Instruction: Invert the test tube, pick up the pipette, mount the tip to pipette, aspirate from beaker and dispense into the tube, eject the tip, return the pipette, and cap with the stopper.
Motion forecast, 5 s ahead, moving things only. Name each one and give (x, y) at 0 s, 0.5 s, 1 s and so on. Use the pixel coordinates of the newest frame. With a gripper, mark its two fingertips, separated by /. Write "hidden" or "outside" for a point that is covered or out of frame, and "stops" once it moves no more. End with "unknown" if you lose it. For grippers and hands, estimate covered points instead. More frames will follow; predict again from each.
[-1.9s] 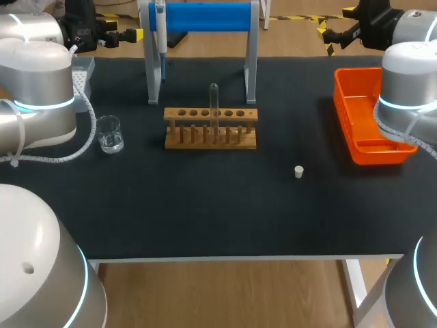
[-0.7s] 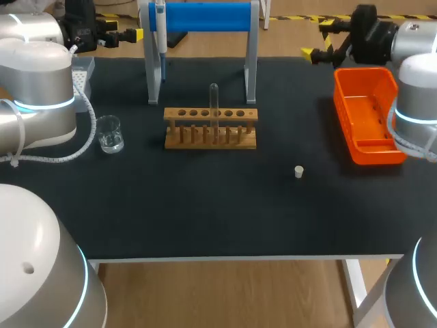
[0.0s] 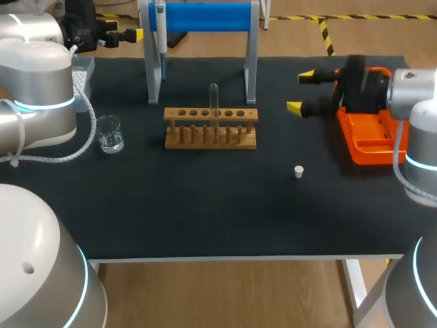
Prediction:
robot's left gripper: (119, 24)/(141, 31) (119, 24)/(141, 31) (124, 25)/(146, 34) (151, 68)/(172, 85) (154, 93)/(176, 114) stops
robot's right gripper: (286, 104)/(295, 80) (279, 118)/(286, 92) (279, 118)/(286, 92) (279, 118)/(286, 92) (279, 118)/(287, 92) (279, 118)/(286, 92) (267, 110)/(271, 82) (247, 103)/(243, 77) (227, 101)/(220, 77) (218, 104)/(210, 82) (211, 105)/(203, 84)

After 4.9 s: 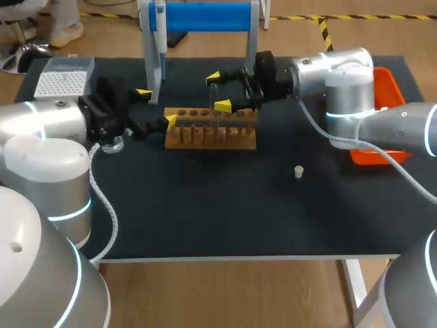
clear glass test tube: (214, 112) (214, 112) (215, 112) (215, 112) (215, 110) (215, 106) (216, 102) (216, 97) (217, 93) (221, 89) (228, 88)
robot's right gripper: (212, 105)/(204, 83) (209, 105)/(203, 85) (206, 105)/(203, 88) (205, 99)/(204, 94) (206, 98)/(205, 93) (206, 92)/(205, 87) (206, 88)/(206, 83) (206, 81)/(206, 76) (207, 75)/(207, 69) (212, 68)/(213, 62) (215, 67)/(215, 62)

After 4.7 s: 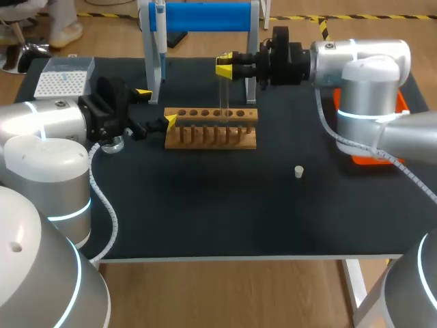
clear glass test tube: (224, 87) (230, 88) (236, 89) (236, 92) stops
robot's left gripper: (153, 95)/(175, 116) (153, 95)/(175, 116) (153, 95)/(174, 116) (153, 95)/(174, 116) (153, 95)/(174, 116) (153, 95)/(174, 116) (153, 95)/(174, 116) (168, 85)/(186, 116) (168, 82)/(179, 119) (168, 76)/(181, 116) (168, 82)/(184, 118)
robot's right gripper: (213, 68)/(214, 63) (219, 61)/(220, 58) (227, 57)/(228, 58) (226, 61)/(226, 65) stops

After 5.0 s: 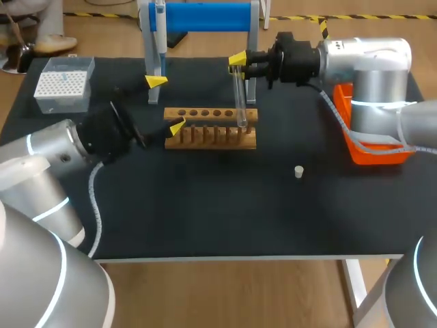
robot's left gripper: (168, 82)/(184, 118) (195, 93)/(198, 125) (211, 98)/(211, 127) (217, 98)/(216, 127) (217, 98)/(216, 127) (219, 99)/(217, 128) (237, 99)/(234, 127) (257, 93)/(252, 122) (260, 92)/(254, 121) (257, 99)/(253, 117) (258, 101)/(255, 114)

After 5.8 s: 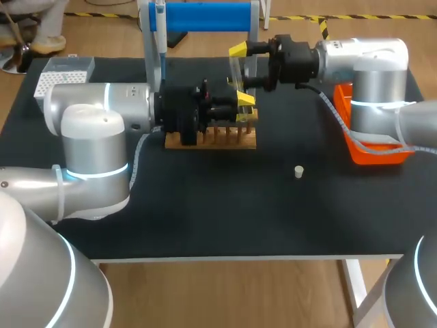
robot's right gripper: (227, 54)/(225, 78) (250, 55)/(252, 75) (271, 84)/(280, 86) (264, 106)/(277, 97) (258, 122)/(271, 106) (251, 129)/(264, 110) (246, 131)/(260, 112) (243, 139)/(257, 118) stops

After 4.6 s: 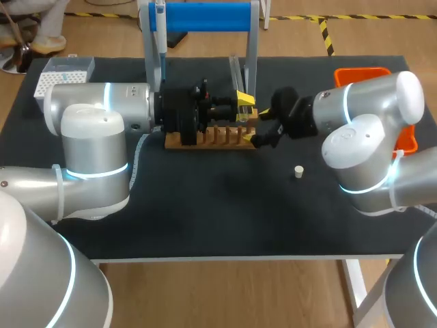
clear glass test tube: (239, 90) (236, 85) (235, 74) (234, 72) (231, 72) (229, 73) (228, 73) (227, 74) stops
robot's left gripper: (255, 104)/(254, 111) (252, 100)/(251, 106) (250, 77)/(250, 86) (250, 71)/(249, 80) (248, 70)/(247, 80) (242, 66)/(241, 75) (235, 46)/(235, 54) (240, 43)/(241, 50) stops

